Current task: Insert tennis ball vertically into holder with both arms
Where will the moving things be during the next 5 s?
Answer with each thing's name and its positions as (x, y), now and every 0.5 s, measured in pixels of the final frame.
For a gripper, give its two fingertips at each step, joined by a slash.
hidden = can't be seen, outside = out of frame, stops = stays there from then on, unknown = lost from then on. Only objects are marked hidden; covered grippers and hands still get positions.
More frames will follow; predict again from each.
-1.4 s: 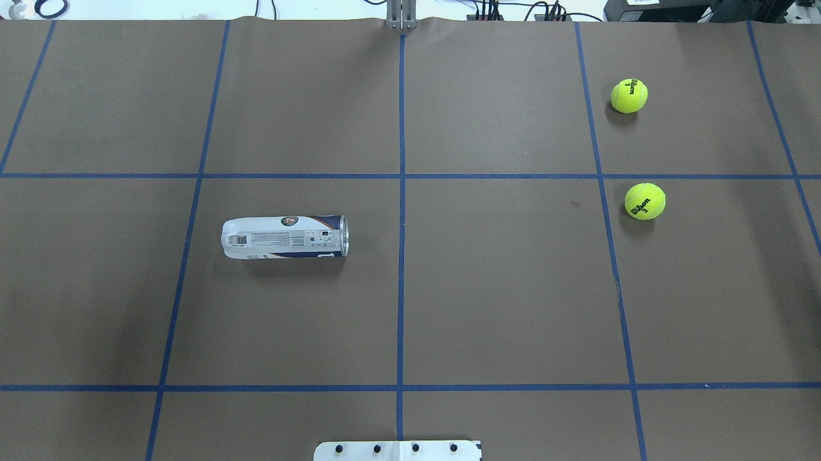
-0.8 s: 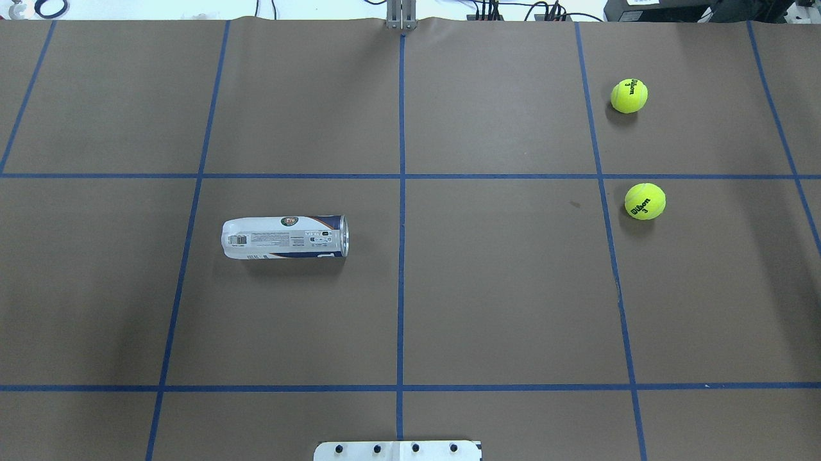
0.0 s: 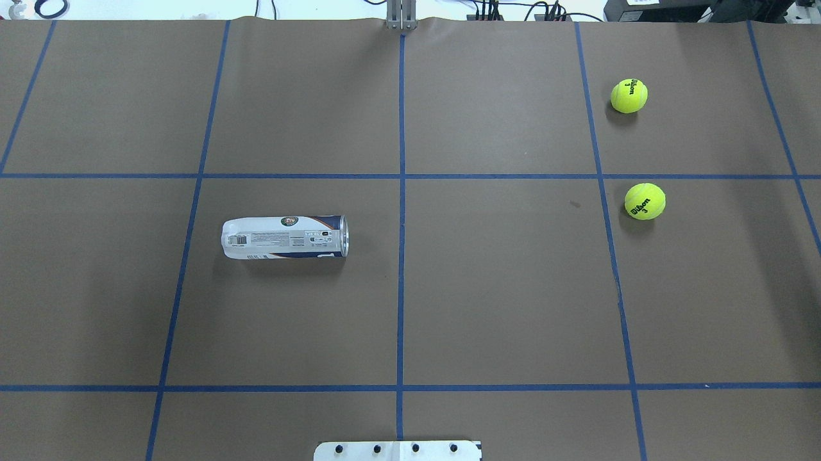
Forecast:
robot's left gripper: outside outside/(9, 108) (188, 135)/(211, 174) (284, 177)/(300, 220) (316, 177)/(327, 221) (327, 180)/(336, 225) (333, 192)/(341, 239) (337, 199)/(341, 245) (338, 199)/(343, 245) (342, 202)/(346, 248) (341, 206)/(345, 252)

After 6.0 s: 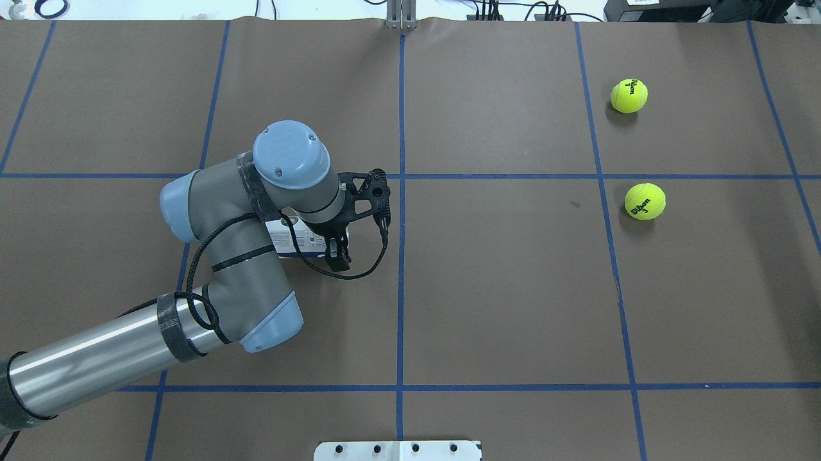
clear tennis ball can: (285, 237) (285, 237) (285, 237) (287, 238) (288, 238) (306, 230) (329, 221) (378, 213) (396, 189) (379, 182) (369, 179)
robot's left gripper: (341, 215)/(345, 260) (340, 217)/(344, 261) (341, 219)/(344, 263) (343, 220)/(346, 264) (346, 223)/(349, 261) (360, 212)/(363, 250) (384, 195)/(391, 237) (426, 162)/(447, 203) (418, 133)/(446, 171) (383, 123)/(410, 160) (363, 125)/(387, 158)

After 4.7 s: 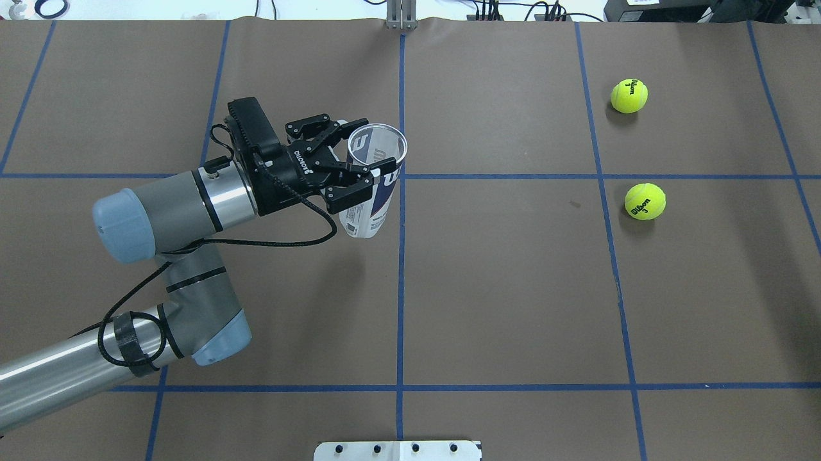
clear tennis ball can: (372, 179) (366, 178) (362, 184) (359, 190) (359, 196) (362, 204) (362, 205) (363, 210) (362, 213) (362, 221) (363, 224)
robot's left gripper: (371, 125)/(396, 161) (359, 124)/(382, 156) (351, 137)/(371, 168) (350, 143)/(371, 174) (350, 146)/(370, 176) (355, 156)/(375, 188) (353, 156)/(373, 189) (353, 166)/(373, 198) (351, 165)/(372, 200) stops

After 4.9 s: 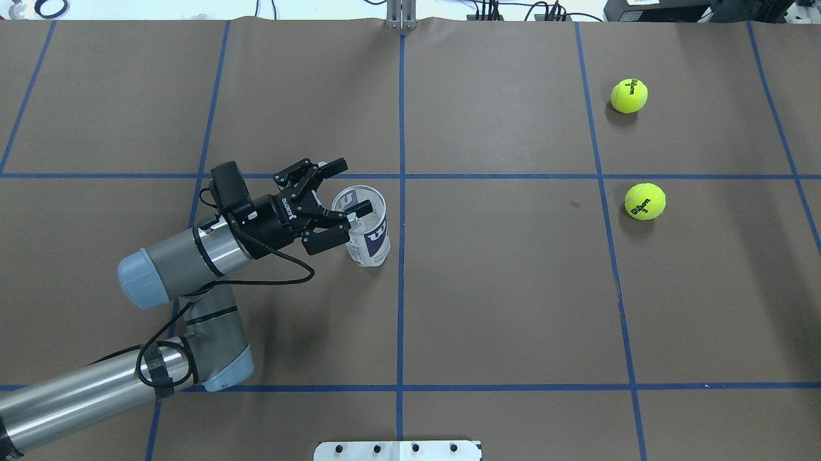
robot's left gripper: (348, 163)/(372, 203) (336, 152)/(359, 193) (289, 153)/(307, 198) (285, 175)/(301, 218) (289, 187)/(304, 230) (295, 203)/(309, 246) stops
robot's right gripper: outside outside outside outside outside (805, 179)/outside (707, 170)/(752, 167) (650, 183)/(695, 179) (638, 197)/(682, 191) (631, 199)/(674, 192) (629, 202)/(672, 194)

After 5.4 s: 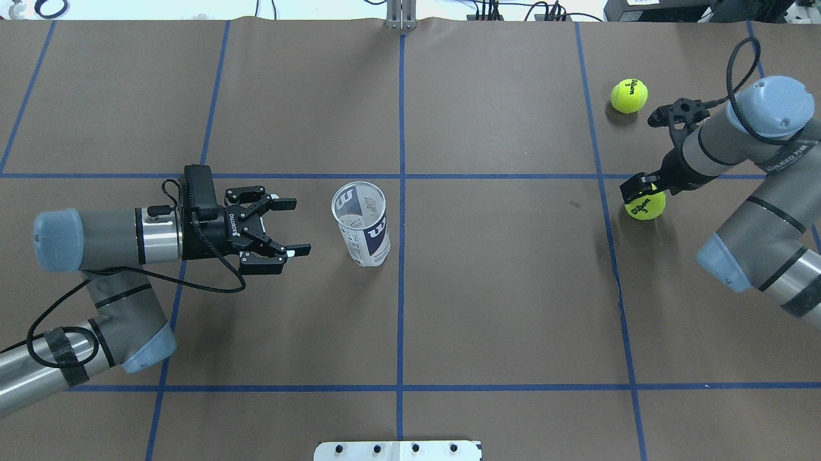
yellow tennis ball: (645, 201) (645, 201) (645, 201) (644, 201) (645, 185) (647, 155) (645, 132) stops
robot's left gripper: (297, 205)/(311, 248) (296, 206)/(310, 248) (296, 206)/(309, 248) (296, 206)/(309, 248) (296, 206)/(309, 248) (298, 211)/(311, 252) (313, 227)/(324, 270) (329, 228)/(341, 271) (333, 222)/(347, 264) (338, 219)/(353, 261) (348, 216)/(363, 258)
robot's right gripper: (626, 201)/(668, 192) (621, 200)/(663, 191) (620, 202)/(662, 194) (622, 203)/(659, 196) (622, 194)/(651, 189) (629, 150)/(658, 148) (625, 130)/(654, 129) stops

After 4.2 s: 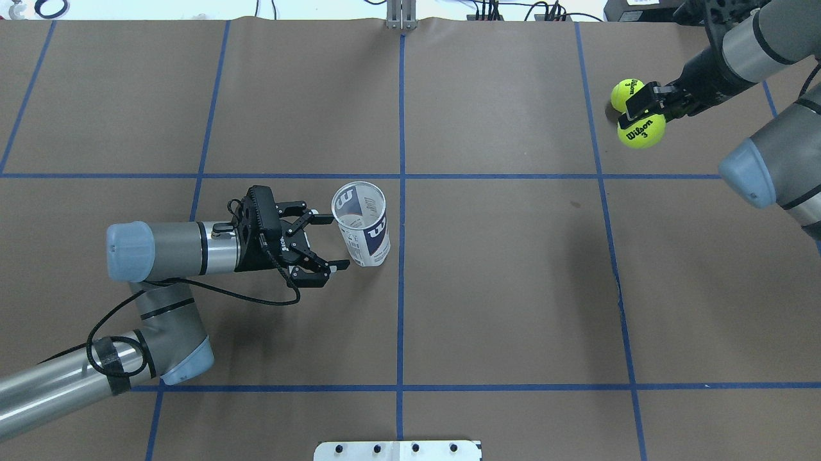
yellow tennis ball: (641, 127) (641, 127) (641, 127) (641, 127) (641, 127) (640, 126) (639, 124) (639, 124) (636, 123) (624, 121) (550, 125)
robot's left gripper: (334, 221)/(349, 263) (341, 218)/(356, 260) (350, 215)/(366, 256) (355, 212)/(371, 253) (359, 219)/(375, 260) (364, 222)/(381, 263) (367, 218)/(384, 259) stops
robot's right gripper: (622, 126)/(651, 125) (621, 125)/(650, 124) (622, 126)/(651, 125) (622, 126)/(651, 125) (621, 125)/(650, 124) (621, 125)/(650, 123) (619, 123)/(649, 122) (619, 123)/(648, 121) (617, 122)/(646, 120) (606, 118)/(635, 118) (531, 115)/(564, 120)

